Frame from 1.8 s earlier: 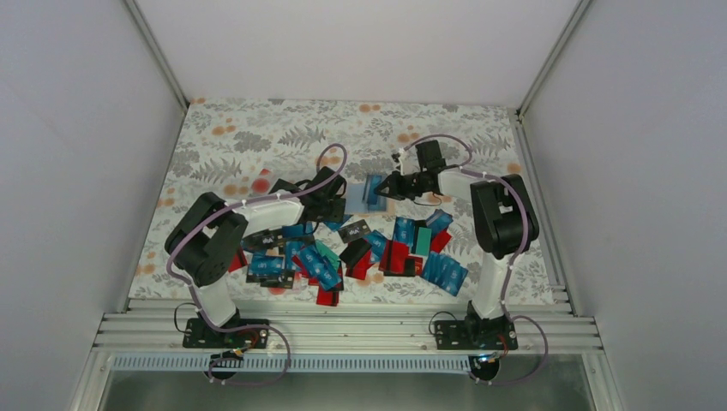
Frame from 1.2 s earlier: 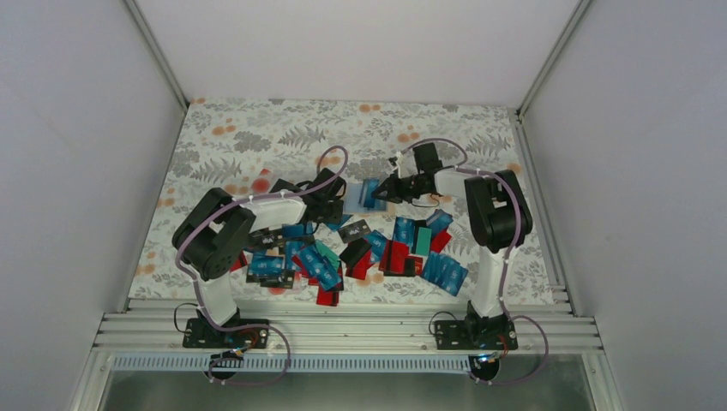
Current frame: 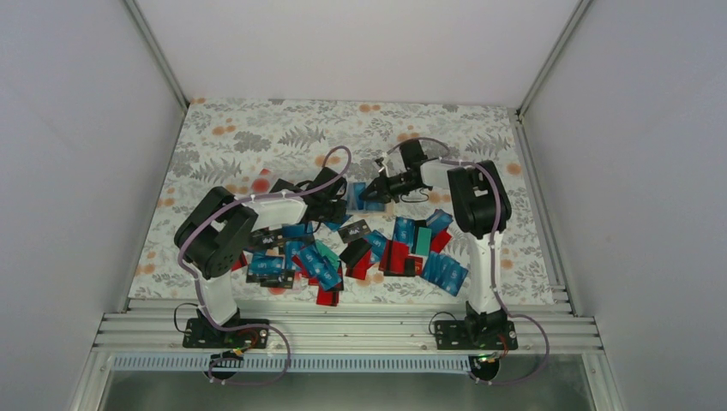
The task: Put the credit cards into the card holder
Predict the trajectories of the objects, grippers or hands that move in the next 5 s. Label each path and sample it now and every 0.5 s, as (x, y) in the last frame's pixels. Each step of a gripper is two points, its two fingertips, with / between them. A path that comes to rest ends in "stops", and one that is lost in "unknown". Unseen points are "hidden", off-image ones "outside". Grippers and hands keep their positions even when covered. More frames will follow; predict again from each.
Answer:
robot's left gripper: (333, 210)/(342, 211) (334, 210)/(342, 211) (334, 210)/(343, 212) (333, 211)/(341, 213) (331, 211)/(339, 213) (340, 204)/(349, 204) (344, 205)/(353, 206) (345, 205)/(355, 205) (346, 205)/(357, 205) stops

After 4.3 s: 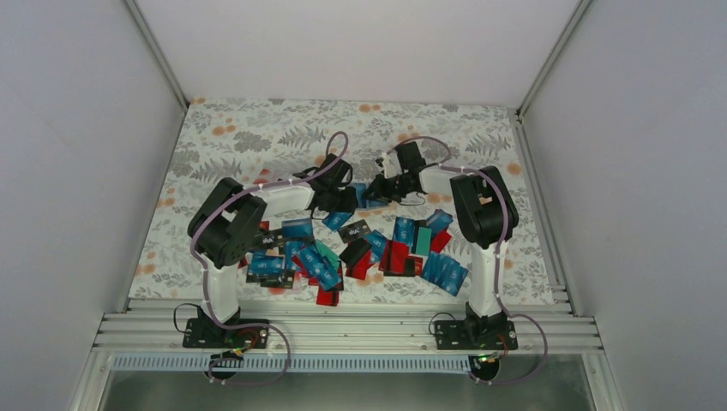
light blue card holder: (367, 196) (366, 196) (366, 195) (365, 195) (362, 195) (360, 195) (359, 195) (356, 195) stops
robot's left gripper: (346, 204)/(358, 204) (348, 204)/(359, 204) (349, 202)/(360, 203) (354, 199)/(359, 199) (354, 195)/(356, 195) (344, 195)/(348, 196) (356, 196)/(373, 201) (364, 189)/(387, 194) (342, 188)/(357, 190) (347, 193)/(362, 195) (356, 187)/(373, 190)
robot's right gripper: (363, 197)/(364, 198) (363, 198)/(364, 198) (364, 198)/(364, 198) (365, 199)/(366, 199) (371, 197)/(372, 197) (391, 198)/(392, 198) (400, 193)/(401, 193) (405, 186)/(406, 186) stops

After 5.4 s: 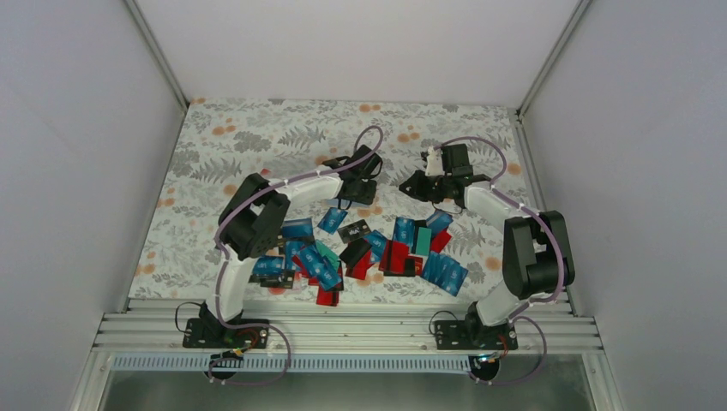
robot's left gripper: (358, 193)/(370, 195) (359, 191)/(360, 191) (325, 188)/(333, 189) (316, 202)/(336, 203) (329, 232)/(348, 235) (335, 241)/(355, 239) (340, 240)/(359, 236) (341, 241)/(357, 236) (342, 243)/(353, 238) (343, 240)/(352, 235) (346, 237)/(350, 235)
robot's right gripper: (400, 188)/(401, 188) (400, 188)/(401, 188) (400, 188)/(401, 188) (384, 198)/(385, 198) (367, 220)/(370, 220) (365, 224)/(367, 224) stops

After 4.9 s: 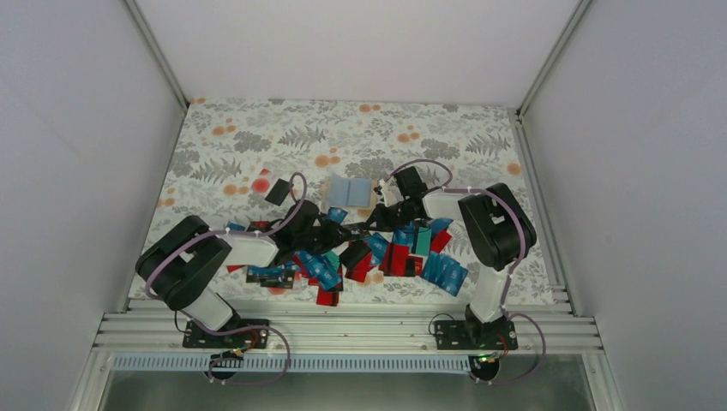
black printed credit card: (354, 230) (354, 223) (354, 215) (360, 196) (365, 183) (367, 177) (369, 172) (369, 170) (371, 163) (362, 175) (349, 194)
robot's left gripper: (345, 237)/(351, 234) (349, 233)/(350, 232) (349, 225)/(349, 225) (357, 196)/(357, 196) (362, 187)/(362, 187) (365, 184)/(365, 184) (364, 183)/(364, 182) (363, 183)/(364, 182) (352, 197)/(361, 192) (318, 192)/(332, 191) (322, 194)/(331, 198)
robot's right gripper: (364, 228)/(365, 228) (365, 229)/(366, 229) (367, 206)/(375, 207) (376, 195)/(383, 200) (377, 189)/(382, 197) (373, 186)/(378, 193) (373, 179)/(375, 182) (374, 177)/(374, 177) (376, 168)/(377, 169) (368, 178)/(368, 178) (355, 198)/(355, 198)

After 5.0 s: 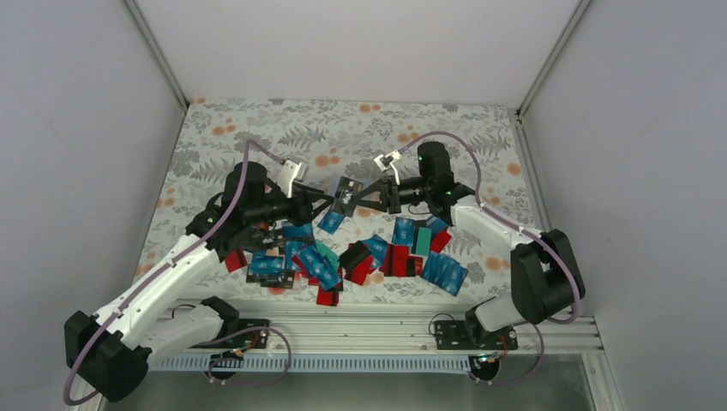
black printed credit card: (348, 196) (343, 204) (342, 205) (340, 196) (338, 185) (339, 182) (344, 185) stops
robot's left gripper: (323, 194)/(331, 199) (329, 200)/(332, 203) (331, 204)/(331, 204) (326, 193)/(326, 193) (335, 182)/(335, 182) stops
robot's right gripper: (353, 200)/(353, 200) (349, 209)/(349, 208) (348, 209)/(348, 209) (349, 185)/(357, 178) (352, 185)/(359, 185) (354, 193)/(360, 193) (367, 196)/(371, 196) stops

